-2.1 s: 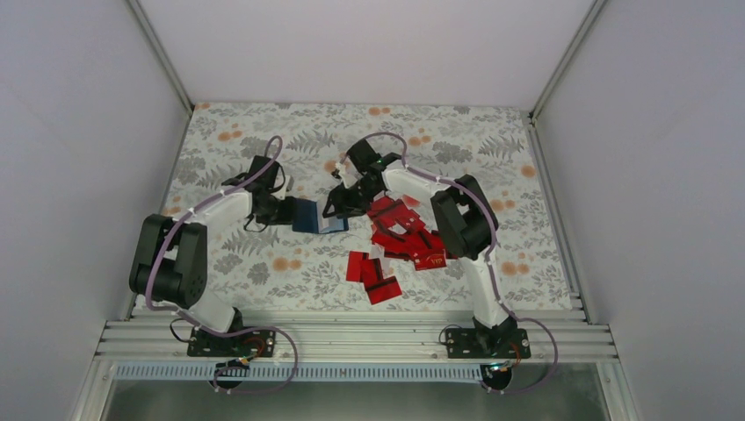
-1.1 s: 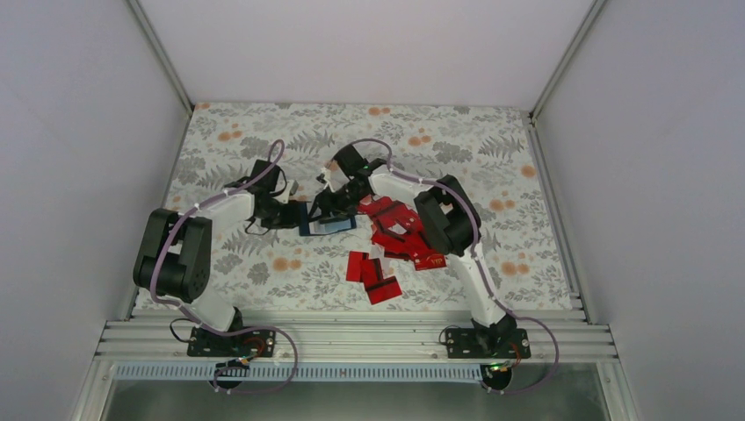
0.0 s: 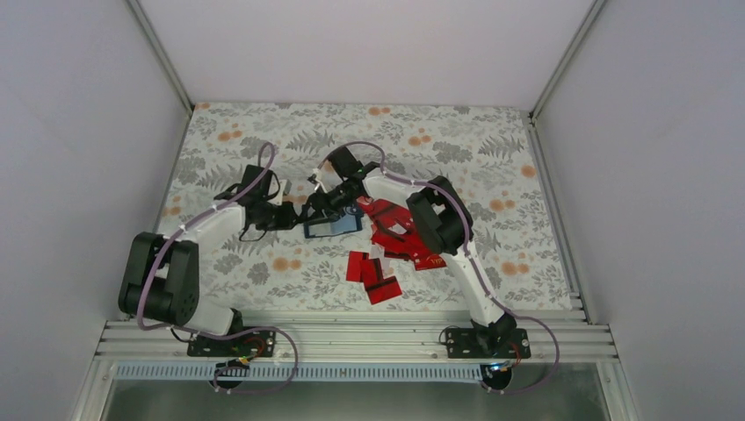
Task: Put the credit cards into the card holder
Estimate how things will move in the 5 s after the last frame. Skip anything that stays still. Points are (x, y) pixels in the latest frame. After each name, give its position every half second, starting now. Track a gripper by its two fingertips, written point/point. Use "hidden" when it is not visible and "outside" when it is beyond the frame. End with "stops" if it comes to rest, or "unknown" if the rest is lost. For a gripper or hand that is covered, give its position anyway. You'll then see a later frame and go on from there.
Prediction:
robot's left gripper: (292, 221)/(299, 220) (304, 221)/(310, 220) (307, 219)/(310, 218) (324, 221)/(326, 221) (324, 222)/(325, 222) (319, 231)/(321, 231) (319, 229)/(320, 229) (320, 219)/(322, 219) (322, 207)/(325, 208) (345, 195)/(348, 196) (373, 221)/(375, 222)
robot's right gripper: (300, 221)/(309, 224) (307, 221)/(317, 224) (310, 219)/(313, 220) (313, 214)/(315, 215) (311, 212)/(314, 213) (313, 207)/(320, 209) (346, 211)/(366, 208) (369, 245)/(396, 243) (373, 249)/(399, 253) (385, 246)/(407, 256) (386, 246)/(402, 261)

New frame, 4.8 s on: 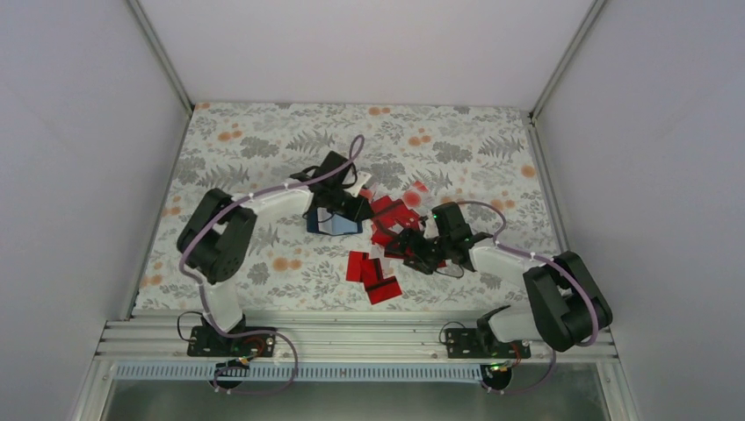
red credit card: (389, 212) (391, 212) (391, 212) (391, 211) (390, 211) (382, 210) (370, 215) (368, 217) (366, 219) (359, 218) (341, 214)
robot's left gripper: (370, 214)/(372, 215) (379, 224)/(381, 225) (379, 229)/(381, 230) (381, 231)/(384, 232) (378, 228)/(382, 230) (360, 189)/(369, 197) (363, 197)/(364, 205) (360, 208)/(360, 213) (358, 215)/(358, 217) (359, 219)/(359, 219) (339, 208)/(339, 208)
robot's right gripper: (386, 246)/(404, 261) (386, 242)/(401, 258) (386, 236)/(398, 251) (389, 238)/(395, 244) (394, 235)/(394, 235) (386, 228)/(387, 228) (369, 219)/(369, 219) (366, 226)/(366, 226) (363, 227)/(363, 227) (362, 227)/(362, 227) (356, 217)/(368, 217)

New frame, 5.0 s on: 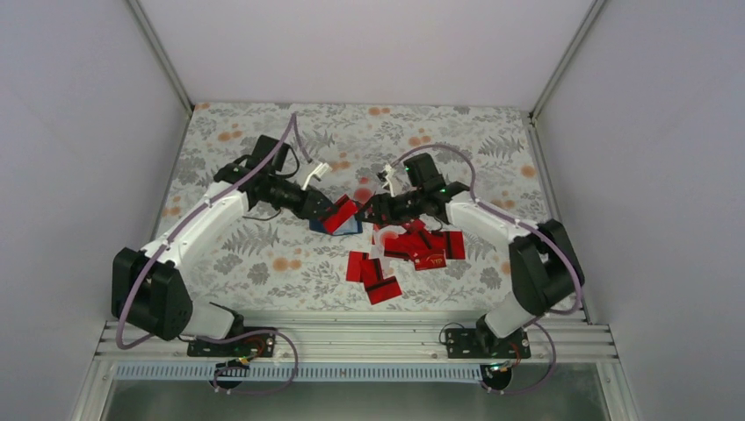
red credit card: (340, 214) (325, 217) (311, 221) (308, 231) (309, 231) (310, 230) (310, 230) (311, 231) (308, 226) (301, 212) (315, 203)
robot's left gripper: (336, 210)/(337, 210) (315, 211)/(316, 211) (311, 215)/(311, 216) (306, 229)/(306, 229) (307, 229)/(307, 229) (308, 228)/(308, 228) (309, 228)/(309, 228) (310, 228)/(311, 228) (307, 224)/(308, 224) (297, 207)/(297, 207) (314, 203)/(314, 203)
robot's right gripper: (355, 217)/(368, 218) (342, 216)/(357, 220) (340, 218)/(355, 223) (337, 218)/(352, 222) (341, 218)/(357, 221) (337, 217)/(353, 220) (334, 219)/(349, 223) (321, 213)/(334, 217) (313, 211)/(324, 215) (316, 220)/(321, 221) (321, 223)/(323, 224)

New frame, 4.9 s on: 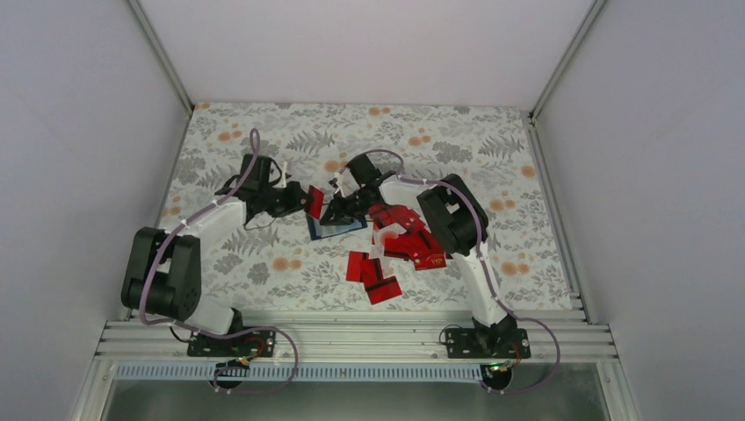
blue card holder: (336, 222) (339, 221) (341, 219) (342, 217) (343, 216) (343, 216) (344, 216) (346, 216) (349, 215) (353, 214) (356, 213)
red credit card: (314, 202) (321, 209) (324, 214) (328, 214) (330, 215) (332, 214) (336, 212) (339, 211) (344, 210) (349, 210) (353, 210)
robot's left gripper: (312, 200)/(312, 200) (318, 208)/(319, 207) (322, 212)/(322, 212) (327, 210)/(328, 210) (327, 214)/(328, 213) (332, 212)/(333, 212) (334, 210)/(334, 209) (337, 209)/(337, 209) (343, 208)/(343, 208) (347, 210)/(347, 210) (351, 209)/(351, 208)
robot's right gripper: (321, 223)/(323, 224) (326, 223)/(328, 223) (333, 203)/(335, 203) (356, 211)/(358, 212) (361, 217)/(363, 218) (361, 218)/(363, 218) (361, 220)/(363, 220) (363, 226)/(365, 227) (363, 227)/(365, 228) (363, 227)/(365, 228) (364, 224)/(371, 226)

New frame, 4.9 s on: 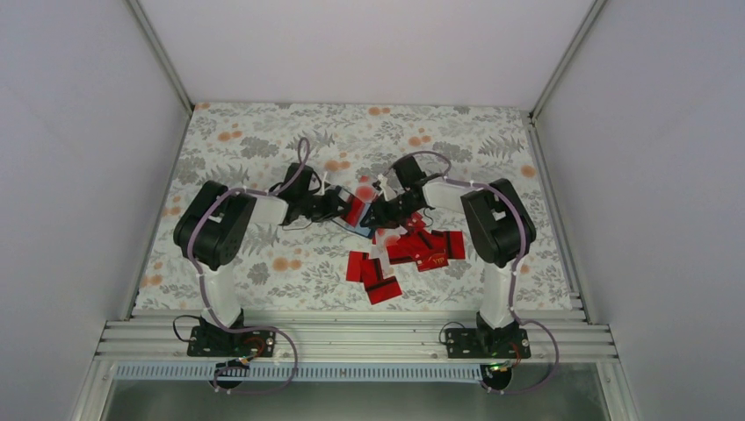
blue card holder: (355, 213) (358, 213) (358, 212) (357, 212) (356, 212) (348, 210) (336, 208) (327, 208) stops
red credit card: (353, 210) (353, 209) (355, 209) (355, 208) (355, 206) (347, 207) (335, 207) (326, 206) stops
robot's left gripper: (351, 209)/(351, 209) (351, 209)/(351, 209) (355, 209)/(355, 209) (357, 207)/(357, 207) (353, 213)/(358, 212) (344, 214)/(359, 214) (331, 211)/(354, 212) (317, 209)/(346, 211) (306, 201)/(331, 200) (310, 186)/(327, 190) (319, 198)/(330, 201)

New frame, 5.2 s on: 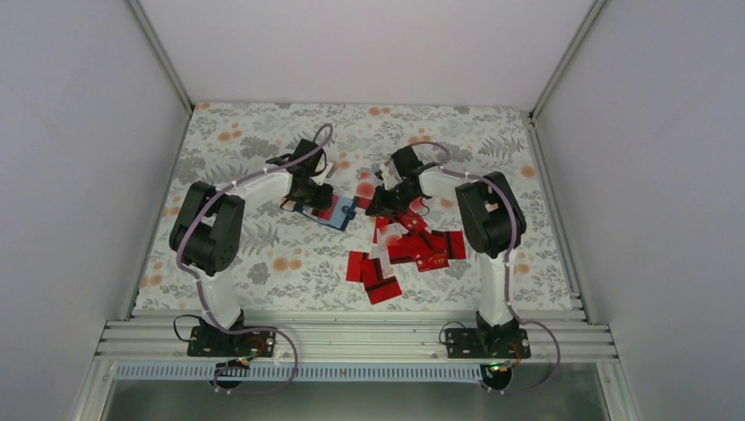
robot's left gripper: (318, 200)/(331, 204) (314, 200)/(331, 205) (321, 204)/(336, 207) (327, 206)/(340, 208) (327, 208)/(341, 208) (324, 211)/(340, 210) (319, 204)/(330, 204) (321, 213)/(328, 213) (323, 217)/(327, 217) stops
robot's right gripper: (367, 213)/(369, 214) (361, 212)/(364, 213) (357, 211)/(359, 212) (353, 209)/(355, 209) (353, 207)/(355, 208) (358, 201)/(361, 202) (343, 214)/(349, 216) (336, 220)/(344, 223) (340, 217)/(348, 220) (339, 215)/(346, 218) (340, 212)/(348, 213)

